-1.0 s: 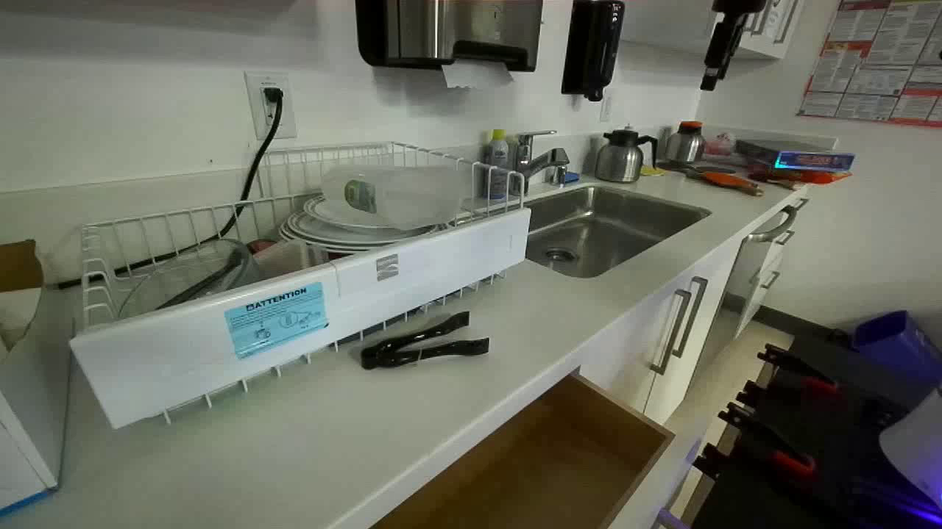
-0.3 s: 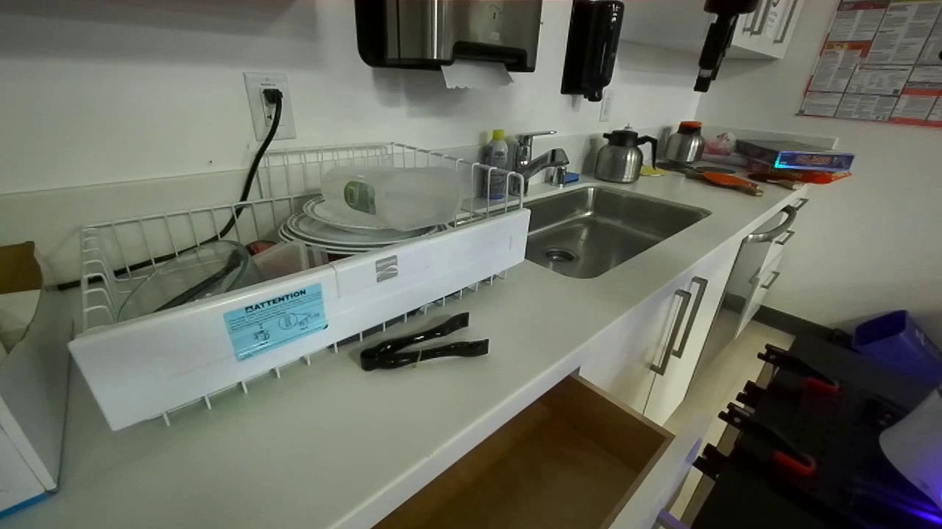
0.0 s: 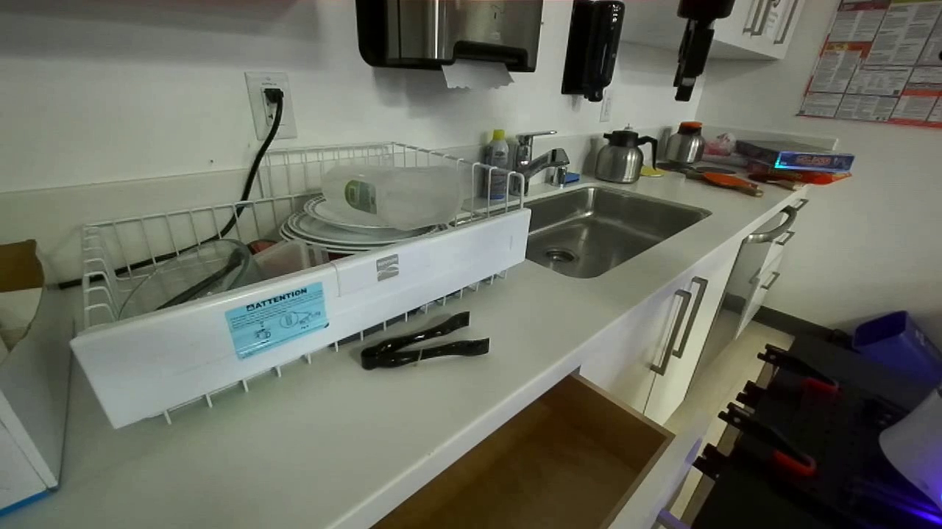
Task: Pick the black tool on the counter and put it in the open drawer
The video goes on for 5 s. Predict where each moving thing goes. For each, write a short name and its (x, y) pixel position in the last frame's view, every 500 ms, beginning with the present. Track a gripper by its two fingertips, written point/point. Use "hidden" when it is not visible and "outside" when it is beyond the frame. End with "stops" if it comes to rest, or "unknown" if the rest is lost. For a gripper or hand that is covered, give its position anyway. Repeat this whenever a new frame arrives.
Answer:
gripper: (678, 85)/(682, 99) (657, 93)/(671, 108) (642, 94)/(658, 108) (594, 121)/(632, 133) (540, 190)/(592, 218) (500, 249)/(553, 287) (490, 256)/(542, 295) (492, 312)/(543, 353) (470, 319)/(517, 360) (456, 319)/(496, 357) (447, 336)/(482, 370)

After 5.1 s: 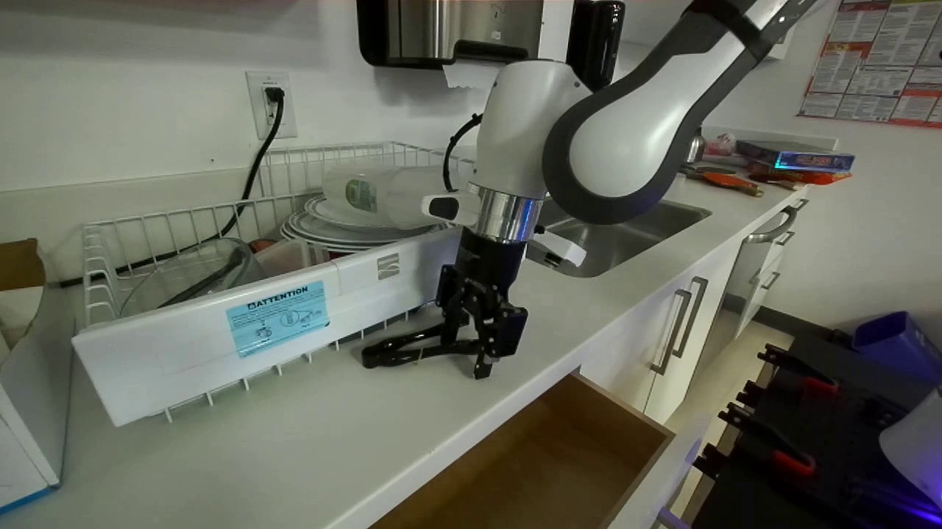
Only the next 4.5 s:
black plastic tongs: (424, 344) (424, 346) (421, 376) (491, 442) (527, 458) (546, 448) (551, 461) (544, 493) (540, 508) (540, 508)
gripper: (448, 341)/(481, 373) (448, 352)/(459, 363) (455, 371)/(459, 375) (523, 428)/(529, 432) (576, 454)/(581, 459) (582, 425)/(586, 429) (571, 452)/(575, 456) (552, 481)/(571, 500) (532, 438)/(590, 494) (555, 395)/(628, 462)

